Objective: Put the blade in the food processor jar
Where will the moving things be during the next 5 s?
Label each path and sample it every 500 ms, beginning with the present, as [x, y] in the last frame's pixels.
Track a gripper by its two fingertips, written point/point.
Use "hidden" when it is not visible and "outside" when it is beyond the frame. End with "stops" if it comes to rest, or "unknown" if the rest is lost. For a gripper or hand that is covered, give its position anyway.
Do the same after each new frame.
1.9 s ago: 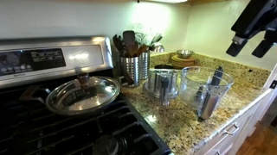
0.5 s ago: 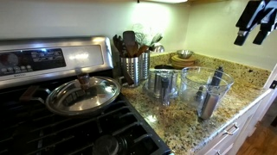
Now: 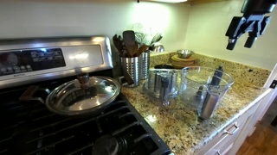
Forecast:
gripper: [246, 47]/[230, 50] [239, 52]/[222, 53] [240, 52]/[223, 53] [238, 53]/[222, 53] [230, 58]/[214, 58] [231, 63]/[215, 64] [231, 68]/[215, 68] [229, 70]/[213, 69] [228, 73]/[212, 72] [223, 74]/[215, 73] [223, 72]/[215, 72]

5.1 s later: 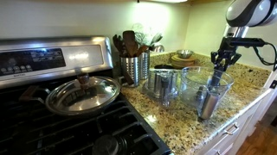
dark food processor blade: [216, 77] [222, 61] [228, 46] [225, 45] [216, 53] [211, 61] [208, 67] [204, 72] [204, 76] [203, 79] [202, 81]
gripper: [223, 71]/[216, 71] [230, 55]/[222, 55] [238, 36]/[229, 36] [230, 33]/[221, 34] [221, 44]/[213, 44] [214, 54]/[207, 55] [210, 61]/[203, 62] [209, 65]/[202, 66] [210, 69]/[203, 70] [209, 72]/[202, 73] [205, 74]/[198, 74]

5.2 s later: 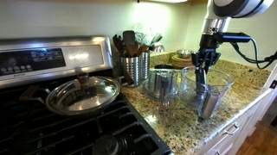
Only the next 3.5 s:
gripper: [204, 74]/[197, 74] [206, 73]/[199, 74] [208, 73]/[201, 73] [207, 74]/[200, 74] [208, 76]/[201, 76] [206, 77]/[200, 78] [211, 74]/[199, 76] [222, 60]/[207, 63]

